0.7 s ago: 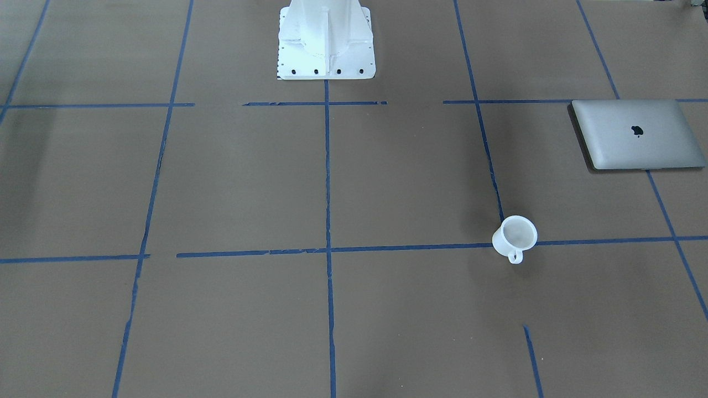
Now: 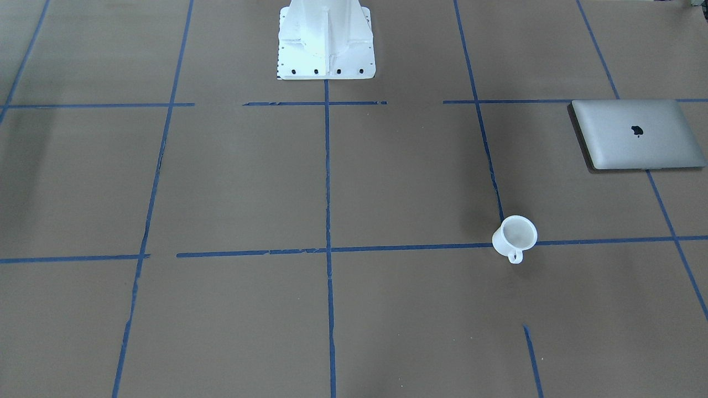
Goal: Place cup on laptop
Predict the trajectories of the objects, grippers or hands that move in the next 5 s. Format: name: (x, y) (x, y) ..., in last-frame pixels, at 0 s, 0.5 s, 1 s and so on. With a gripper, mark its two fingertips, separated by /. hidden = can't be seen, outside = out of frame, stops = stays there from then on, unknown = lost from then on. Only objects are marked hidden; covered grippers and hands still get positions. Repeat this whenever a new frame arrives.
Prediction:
white cup with handle: (514, 238) (514, 238) (514, 238) (514, 238) (514, 238) (516, 238) (519, 238) (558, 203) (612, 154) (640, 128) (643, 126)
black robot gripper: outside outside (585, 184)/(627, 192) (551, 214)/(585, 220) (516, 245)/(544, 248) (507, 257)/(527, 259) (514, 258)/(525, 260) (554, 223)/(562, 225) (608, 173)/(616, 175) (636, 146)/(646, 149) (638, 143)/(652, 145)

